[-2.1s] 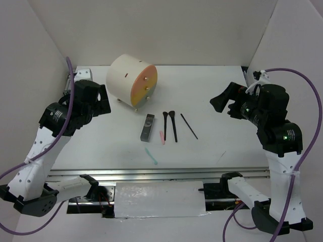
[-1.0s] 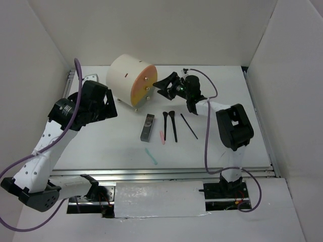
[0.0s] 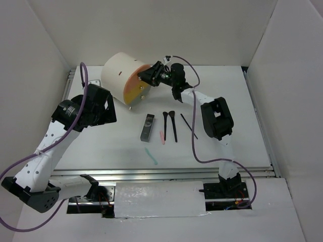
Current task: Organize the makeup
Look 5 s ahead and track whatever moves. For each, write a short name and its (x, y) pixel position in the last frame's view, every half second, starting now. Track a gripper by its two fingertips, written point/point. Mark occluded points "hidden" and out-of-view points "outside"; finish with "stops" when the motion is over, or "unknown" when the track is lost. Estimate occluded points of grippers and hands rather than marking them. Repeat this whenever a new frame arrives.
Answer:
orange drawer: (131, 76) (130, 75) (134, 78) (142, 84) stops
black cosmetic box: (147, 128) (147, 128) (147, 128) (147, 128) (147, 128) (147, 128) (147, 128) (150, 126) (169, 107) (152, 59) (142, 62)
robot's left gripper: (90, 120)/(112, 117) (90, 120)/(111, 117) (91, 119)/(112, 116) (98, 122)/(118, 119) (114, 129)/(133, 130) (132, 130)/(148, 133) (136, 133)/(151, 134) (141, 136)/(150, 136) (163, 120)/(171, 124) (140, 69)/(151, 73) (130, 69)/(138, 75)
robot's right gripper: (138, 74)/(140, 78) (137, 77)/(138, 79) (142, 80)/(143, 82) (151, 84)/(154, 89) (158, 83)/(162, 90) (188, 89)/(194, 92) (192, 100)/(199, 102) (192, 103)/(200, 104) (196, 99)/(204, 101) (206, 90)/(214, 92) (204, 90)/(213, 92)

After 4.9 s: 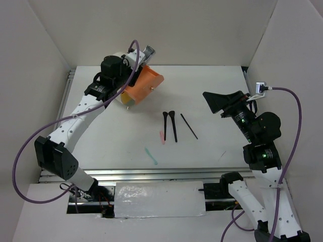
orange drawer: (143, 84) (143, 84) (143, 84) (144, 85) (143, 85) (141, 83) (139, 80) (137, 79) stops
black cosmetic box: (142, 60) (145, 70) (143, 77) (144, 85) (144, 86) (143, 84) (140, 82) (139, 80) stops
robot's left gripper: (130, 68)/(138, 74) (133, 76)/(141, 82) (131, 84)/(139, 89) (127, 78)/(142, 87) (108, 67)/(129, 66) (94, 97)/(114, 92) (90, 104)/(111, 100) (94, 106)/(114, 102) (96, 106)/(116, 104) stops
robot's right gripper: (204, 90)/(213, 92) (204, 91)/(213, 93) (202, 91)/(212, 94) (202, 92)/(211, 95) (173, 99)/(173, 99) (152, 85)/(152, 85) (147, 83)/(147, 83) (147, 84)/(151, 90) (149, 77)/(153, 83) (148, 80)/(149, 82) (147, 78)/(148, 81)

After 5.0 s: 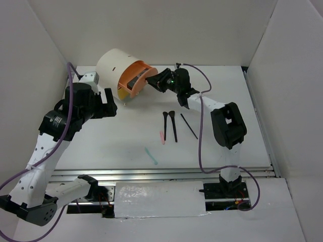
orange drawer: (136, 78) (132, 75) (127, 72) stops
yellow drawer: (126, 80) (126, 80) (126, 80) (126, 80) (126, 80) (126, 80) (126, 80) (126, 80) (127, 81) (136, 87) (139, 89)
black cosmetic box: (138, 79) (133, 76) (128, 73) hidden hidden hidden hidden hidden hidden hidden hidden
robot's left gripper: (96, 108)/(116, 106) (96, 110)/(116, 109) (94, 112)/(115, 111) (94, 114)/(114, 113) (93, 116)/(113, 115) (92, 119)/(112, 117) (92, 123)/(112, 121) (93, 122)/(113, 121) (93, 122)/(113, 121) (95, 120)/(114, 119) (95, 121)/(115, 119)
robot's right gripper: (147, 78)/(148, 81) (141, 75)/(143, 77) (135, 73)/(136, 75) (132, 71)/(134, 75) (141, 80)/(144, 87) (138, 79)/(140, 86) (135, 79)/(138, 86) (134, 83)/(135, 87) (136, 86)/(137, 88) (147, 92)/(148, 94) (150, 94)/(151, 96)

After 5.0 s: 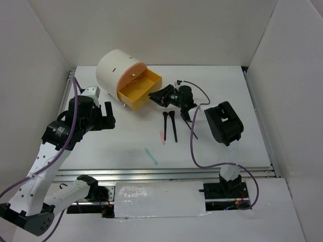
medium black makeup brush: (165, 125) (165, 125) (165, 125) (165, 125) (165, 125) (165, 125) (169, 121) (164, 93) (142, 77) (140, 88) (140, 92)
pink eyebrow razor: (162, 138) (162, 138) (162, 138) (162, 138) (162, 138) (161, 137) (155, 136) stops
robot's left gripper: (95, 121)/(115, 119) (94, 120)/(114, 119) (108, 118)/(128, 117) (146, 117)/(163, 118) (159, 120)/(172, 121) (162, 122)/(167, 122) (168, 120)/(170, 120) (173, 86)/(175, 86) (142, 70)/(144, 72) (131, 70)/(146, 80) (161, 74)/(178, 83)
robot's right gripper: (150, 94)/(151, 97) (148, 87)/(151, 97) (167, 83)/(175, 92) (196, 105)/(209, 114) (201, 117)/(212, 123) (199, 118)/(210, 124) (199, 119)/(210, 124) (200, 118)/(211, 123) (197, 119)/(208, 124) (196, 118)/(207, 122) (198, 116)/(209, 120)

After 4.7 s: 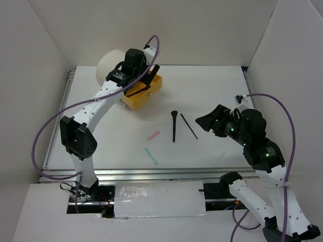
large black makeup brush: (174, 126) (174, 126) (174, 126) (174, 126) (164, 99) (147, 78) (138, 82) (137, 85) stops
robot's left gripper: (135, 66)/(150, 76) (163, 92)/(179, 99) (170, 122)/(182, 124) (172, 126)/(175, 127) (175, 104)/(179, 106) (136, 65)/(140, 67) (136, 75)/(142, 79) (140, 57)/(160, 61) (152, 104)/(171, 104) (125, 113)/(145, 112) (120, 120)/(140, 120)
robot's right gripper: (196, 118)/(207, 122) (198, 115)/(209, 120) (199, 116)/(210, 120) (199, 117)/(210, 120) (199, 116)/(210, 119) (197, 116)/(209, 119) (196, 115)/(207, 118) (196, 113)/(209, 116) (186, 116)/(200, 117) (182, 115)/(193, 116) (183, 121)/(189, 121)

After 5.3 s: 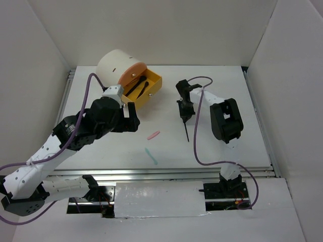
yellow drawer: (139, 89) (139, 89) (139, 89) (139, 89) (139, 89) (139, 89) (135, 86) (128, 82) (124, 79) stops
thin black makeup brush: (186, 127) (173, 108) (147, 84) (141, 90) (137, 91) (135, 92) hidden hidden hidden hidden hidden
robot's left gripper: (119, 120)/(139, 121) (115, 119)/(135, 120) (105, 122)/(126, 118) (103, 121)/(124, 118) (148, 108)/(148, 108) (153, 102)/(153, 102) (141, 92)/(141, 92) (134, 88)/(134, 88) (130, 88)/(131, 89) (133, 94)/(142, 101) (130, 94)/(138, 99)
robot's right gripper: (185, 121)/(185, 121) (176, 113)/(176, 113) (149, 67)/(149, 67) (141, 69)/(147, 79) (186, 74)/(187, 76) (220, 89)/(220, 89) (216, 95)/(216, 95) (212, 96)/(212, 96) (210, 96)/(210, 96) (207, 101)/(208, 101) (207, 104)/(207, 104)

